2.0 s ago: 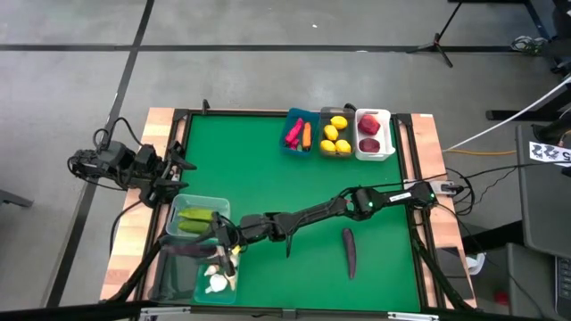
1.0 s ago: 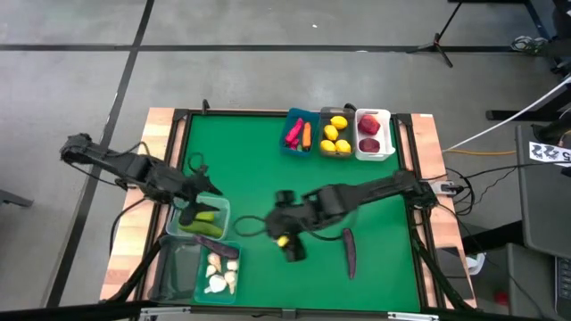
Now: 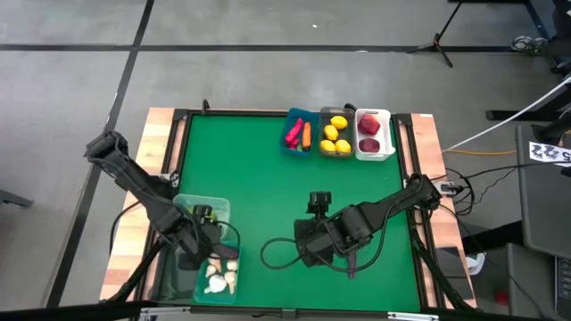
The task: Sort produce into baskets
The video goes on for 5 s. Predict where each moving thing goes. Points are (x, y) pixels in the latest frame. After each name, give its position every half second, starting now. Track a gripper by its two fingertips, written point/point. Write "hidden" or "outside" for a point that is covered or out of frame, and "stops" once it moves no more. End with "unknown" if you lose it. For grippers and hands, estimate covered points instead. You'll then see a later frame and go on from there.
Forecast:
dark purple eggplant: (217, 247) (217, 247) (217, 247) (215, 248) (204, 250) (181, 253) (164, 257) (171, 263) (174, 266) (175, 269) (176, 271)
robot's left gripper: (208, 234)/(205, 248) (208, 237)/(204, 249) (207, 239)/(205, 246) (206, 241)/(204, 247) (202, 240)/(200, 246) (162, 249)/(159, 255) (146, 252)/(143, 258) (148, 256)/(144, 261) (166, 254)/(161, 258) (174, 259)/(167, 262) (170, 254)/(163, 257)

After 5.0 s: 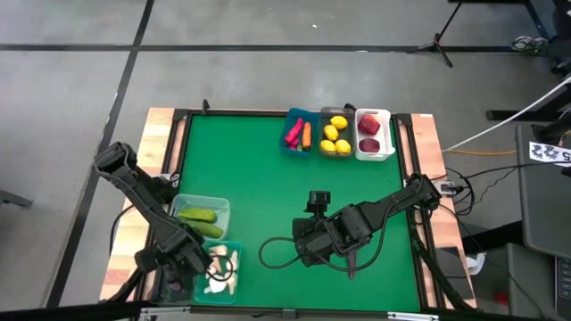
dark purple eggplant: (350, 252) (350, 252) (350, 252) (350, 252) (350, 252) (350, 252) (350, 252) (347, 251) (323, 239) (296, 228) (267, 218)
robot's left gripper: (169, 254)/(163, 257) (174, 256)/(167, 260) (176, 250)/(164, 259) (198, 244)/(190, 254) (243, 241)/(238, 252) (248, 239)/(241, 250) (248, 238)/(242, 249) (247, 238)/(240, 248) (228, 241)/(219, 253) (222, 222)/(215, 236) (230, 208)/(227, 224)
robot's right gripper: (305, 234)/(306, 212) (305, 234)/(305, 212) (305, 234)/(305, 212) (312, 243)/(318, 223) (343, 263)/(356, 249) (351, 254)/(367, 246) (345, 254)/(359, 247) (344, 258)/(356, 252) (342, 251)/(348, 248) (282, 235)/(285, 228) (264, 226)/(266, 216)

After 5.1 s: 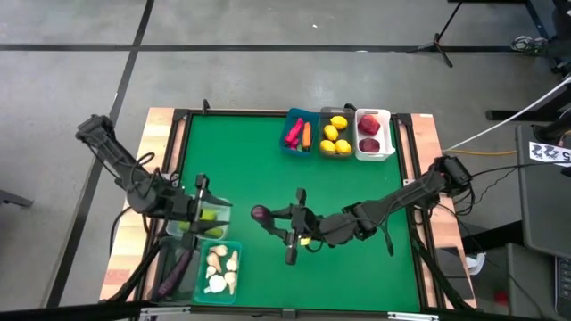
dark purple eggplant: (263, 217) (257, 220) (256, 222) (255, 223) (255, 225) (255, 225) (255, 224) (255, 225) (255, 226) (252, 214) (252, 213)
robot's left gripper: (231, 206)/(229, 222) (235, 209)/(231, 225) (245, 220)/(240, 235) (248, 215)/(243, 231) (251, 212)/(245, 227) (247, 219)/(240, 233) (251, 214)/(246, 229) (254, 211)/(248, 227) (255, 200)/(245, 228) (260, 209)/(249, 236) (261, 207)/(253, 229)

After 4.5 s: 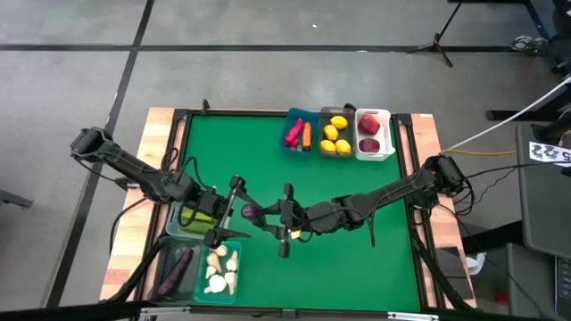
dark purple eggplant: (252, 214) (252, 213) (252, 213) (252, 212) (252, 212) (252, 211) (236, 208) (197, 243) (187, 254) (170, 277) (170, 279)
robot's left gripper: (260, 209)/(249, 236) (261, 207)/(253, 229) (260, 208)/(256, 221) (260, 208)/(256, 220) (260, 208)/(256, 220) (260, 207)/(256, 219) (249, 200)/(244, 212) (213, 237)/(206, 245) (202, 243)/(202, 249) (189, 256)/(193, 260) (181, 258)/(186, 262)
robot's right gripper: (253, 222)/(254, 212) (254, 223)/(255, 213) (254, 223)/(255, 213) (254, 223)/(255, 213) (254, 223)/(255, 213) (256, 223)/(259, 206) (265, 239)/(269, 215) (274, 240)/(278, 218) stops

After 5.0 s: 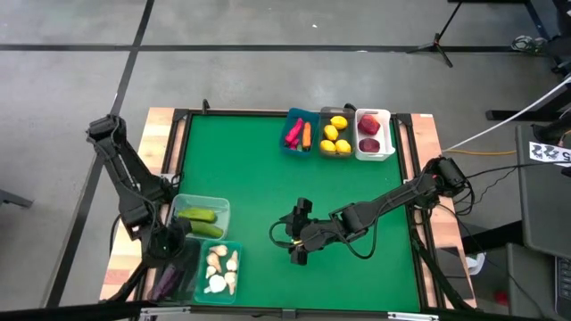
dark purple eggplant: (170, 279) (179, 277) (186, 276) (189, 273) stops
robot's left gripper: (181, 258)/(186, 262) (182, 258)/(187, 263) (181, 256)/(190, 267) (194, 271)/(198, 280) (201, 253)/(192, 265) (169, 206)/(145, 223) (133, 199)/(107, 214) (124, 186)/(99, 199) (143, 206)/(120, 220) (179, 217)/(160, 233) (188, 227)/(169, 242)
robot's right gripper: (277, 242)/(280, 220) (277, 242)/(280, 220) (277, 242)/(280, 220) (272, 246)/(272, 222) (300, 238)/(296, 212) (357, 211)/(347, 182) (389, 195)/(377, 169) (406, 185)/(394, 162) (399, 187)/(388, 167) (393, 198)/(381, 179) (383, 207)/(372, 189)

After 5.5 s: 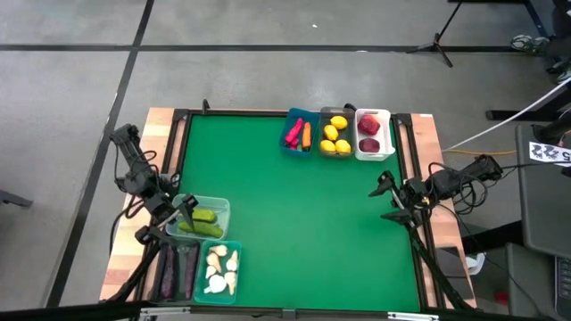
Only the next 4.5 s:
robot's left gripper: (192, 231)/(174, 246) (202, 229)/(187, 245) (215, 214)/(203, 231) (222, 193)/(213, 211) (222, 187)/(214, 205) stops
robot's right gripper: (379, 216)/(368, 197) (373, 221)/(363, 201) (370, 217)/(362, 197) (366, 213)/(361, 193) (361, 199)/(357, 180) (359, 191)/(357, 173) stops

